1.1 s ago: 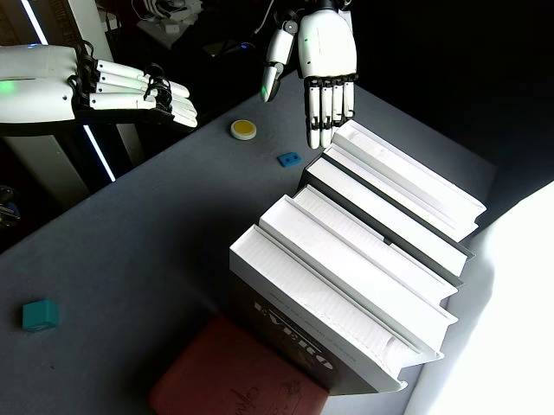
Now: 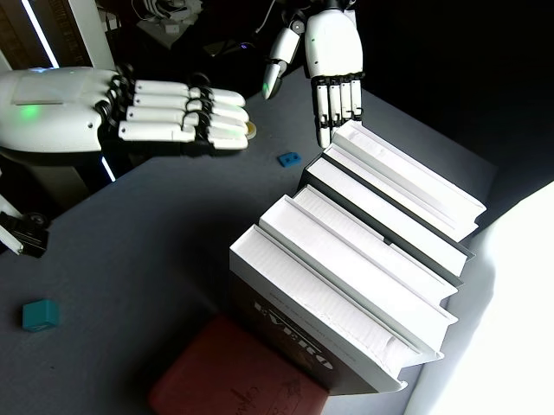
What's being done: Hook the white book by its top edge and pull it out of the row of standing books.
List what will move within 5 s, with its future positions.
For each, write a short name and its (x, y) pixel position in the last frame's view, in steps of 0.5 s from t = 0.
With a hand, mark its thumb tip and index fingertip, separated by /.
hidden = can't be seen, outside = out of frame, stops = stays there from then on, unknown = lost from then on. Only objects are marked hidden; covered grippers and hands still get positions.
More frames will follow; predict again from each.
white hardcover book: (331, 298) (331, 298) (331, 298) (331, 298) (330, 298) (325, 291) (313, 272) (295, 250) (286, 244) (283, 246) (270, 240)
left robot hand: (156, 108)/(244, 100) (176, 140)/(274, 136) (195, 173)/(303, 172) (209, 193)/(317, 194) (209, 200)/(313, 201) (192, 189)/(294, 193) (164, 165)/(260, 169) (148, 146)/(237, 150) (140, 142)/(226, 146) (135, 145)/(221, 150) (127, 142)/(209, 149)

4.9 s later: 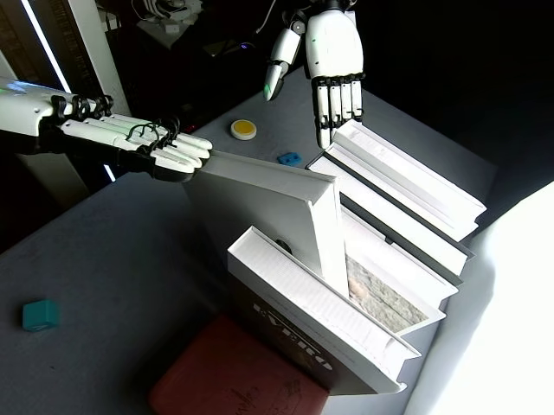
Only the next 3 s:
white hardcover book: (271, 239) (259, 257) (250, 263) (245, 265) (242, 269) stops
left robot hand: (128, 140)/(212, 145) (118, 158)/(186, 178) (117, 174)/(178, 199) (122, 190)/(177, 214) (115, 167)/(171, 189) (113, 124)/(173, 139) (126, 87)/(199, 96)

